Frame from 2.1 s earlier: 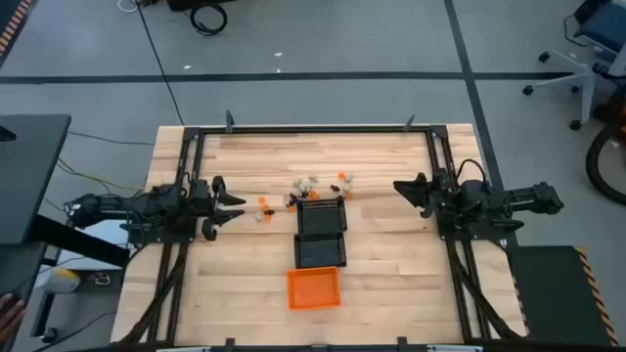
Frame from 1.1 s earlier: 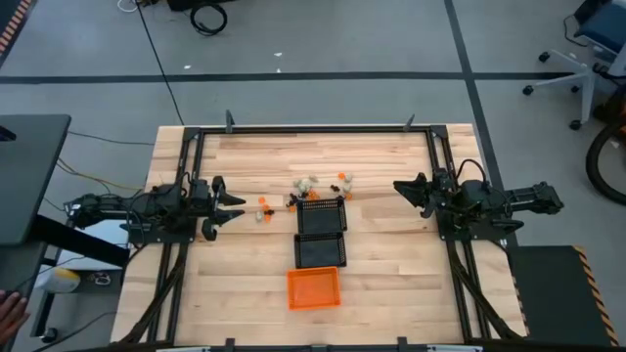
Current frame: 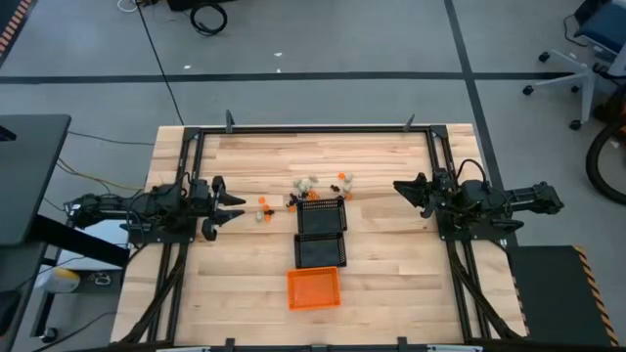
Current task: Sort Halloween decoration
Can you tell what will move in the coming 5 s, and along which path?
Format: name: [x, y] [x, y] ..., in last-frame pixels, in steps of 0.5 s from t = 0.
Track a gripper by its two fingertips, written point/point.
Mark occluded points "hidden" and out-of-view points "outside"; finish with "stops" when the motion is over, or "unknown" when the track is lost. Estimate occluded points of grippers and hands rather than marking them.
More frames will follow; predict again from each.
robot's left gripper: [245, 203]/[244, 212] [245, 203]/[244, 212] [242, 189]/[243, 199] [234, 166]/[239, 174] [226, 158]/[229, 165] [222, 153]/[224, 159] [219, 149]/[219, 152] [238, 159]/[242, 162] [249, 165]/[254, 169] [253, 176]/[261, 182] [254, 180]/[262, 185]
robot's right gripper: [394, 185]/[393, 182] [394, 185]/[393, 182] [394, 185]/[393, 182] [394, 185]/[393, 182] [414, 152]/[414, 151] [420, 145]/[420, 144] [401, 150]/[402, 149] [372, 152]/[375, 150] [354, 168]/[359, 164] [343, 178]/[353, 171] [336, 177]/[342, 168]

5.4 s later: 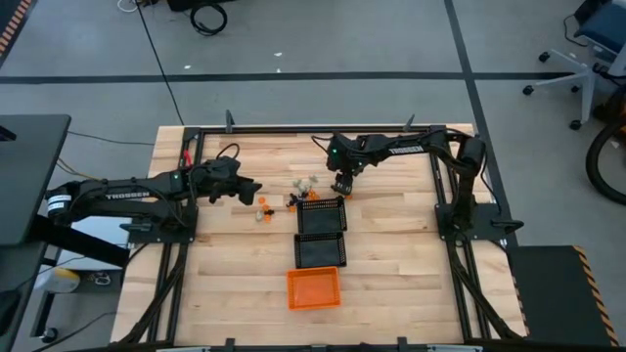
robot's right gripper: [338, 181]/[341, 172] [340, 183]/[342, 175] [339, 183]/[340, 178] [339, 187]/[340, 182] [329, 186]/[330, 182] [328, 214]/[327, 208] [332, 207]/[333, 196] [346, 199]/[346, 190] [351, 203]/[351, 195] [347, 203]/[347, 195] [345, 200]/[345, 192]

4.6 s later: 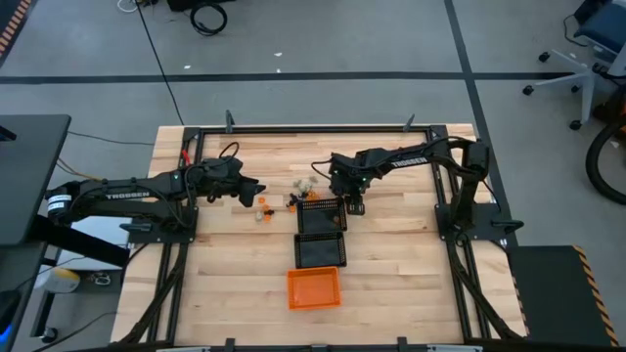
robot's left gripper: [259, 181]/[266, 186] [259, 181]/[266, 186] [259, 181]/[266, 187] [259, 181]/[266, 186] [259, 181]/[266, 186] [259, 181]/[266, 187] [256, 201]/[261, 209] [254, 215]/[258, 225] [256, 216]/[259, 228] [259, 212]/[261, 224] [262, 214]/[264, 223]
robot's right gripper: [346, 203]/[346, 195] [343, 200]/[342, 192] [343, 202]/[342, 194] [344, 202]/[343, 198] [352, 199]/[352, 198] [354, 216]/[354, 215] [335, 237]/[334, 235] [331, 239]/[330, 234] [336, 243]/[335, 237] [342, 238]/[341, 232] [344, 229]/[343, 223]

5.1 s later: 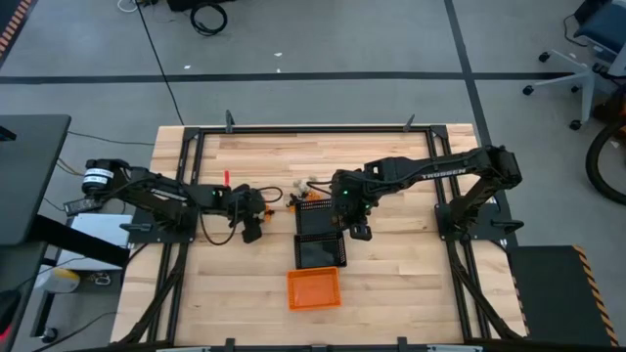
white ghost figure: [258, 216] [260, 216] [274, 221] [288, 226] [301, 231] hidden hidden hidden [306, 299] stops
robot's left gripper: [262, 214]/[264, 222] [261, 219]/[263, 223] [270, 226]/[271, 231] [292, 225]/[292, 229] [304, 234]/[305, 238] [322, 274]/[324, 278] [310, 288]/[314, 292] [308, 288]/[313, 292] [316, 283]/[324, 291] [324, 232]/[332, 239] [312, 184]/[319, 192]
robot's right gripper: [344, 229]/[344, 223] [349, 227]/[348, 221] [345, 204]/[347, 198] [367, 192]/[368, 186] [364, 188]/[364, 181] [358, 192]/[358, 185] [358, 190]/[358, 183] [364, 198]/[364, 192] [363, 195]/[363, 188] [361, 185]/[361, 178] [362, 180]/[363, 174]

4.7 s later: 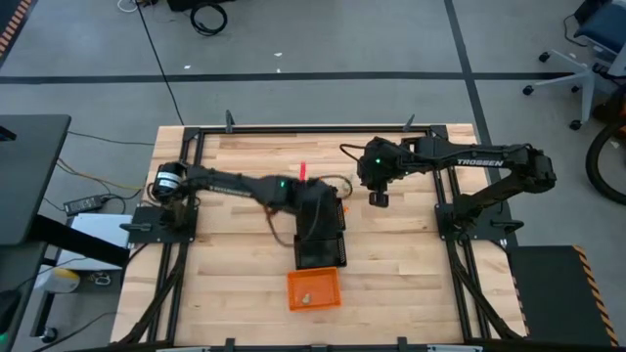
white ghost figure: hidden hidden hidden hidden [298, 184] [298, 186] [299, 186] [304, 200] [311, 239] [316, 273] [319, 287]
robot's left gripper: [319, 210]/[327, 217] [305, 177]/[311, 185] [295, 173]/[300, 181] [297, 172]/[302, 180] [291, 178]/[295, 186] [293, 181]/[295, 185] [295, 176]/[296, 180] [305, 194]/[306, 198] [309, 239]/[311, 244] [309, 279]/[312, 283] [315, 285]/[318, 290]
robot's right gripper: [361, 185]/[362, 178] [360, 176]/[361, 170] [356, 173]/[358, 167] [356, 173]/[358, 167] [356, 173]/[358, 167] [356, 173]/[358, 167] [358, 173]/[360, 166] [358, 174]/[360, 167] [358, 183]/[359, 177] [359, 192]/[359, 186] [358, 198]/[358, 192]

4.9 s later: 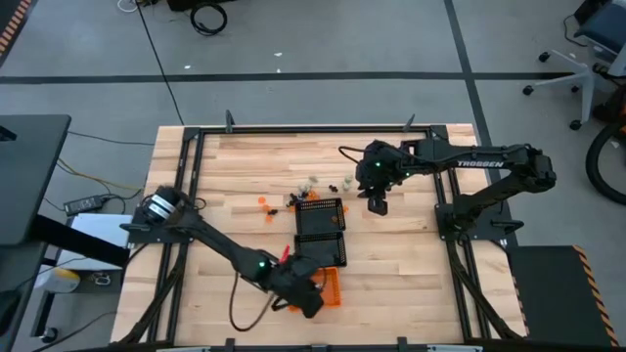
robot's left gripper: [318, 287]/[321, 291] [314, 285]/[318, 290] [316, 289]/[322, 298] [315, 274]/[321, 283] [322, 231]/[326, 240] [320, 195]/[322, 204] [308, 178]/[310, 187] [270, 190]/[273, 198] [261, 194]/[265, 200] stops
robot's right gripper: [358, 198]/[358, 191] [358, 198]/[358, 191] [356, 195]/[356, 188] [351, 193]/[351, 186] [355, 194]/[356, 188] [363, 187]/[364, 180] [368, 182]/[369, 176] [360, 177]/[362, 171] stops

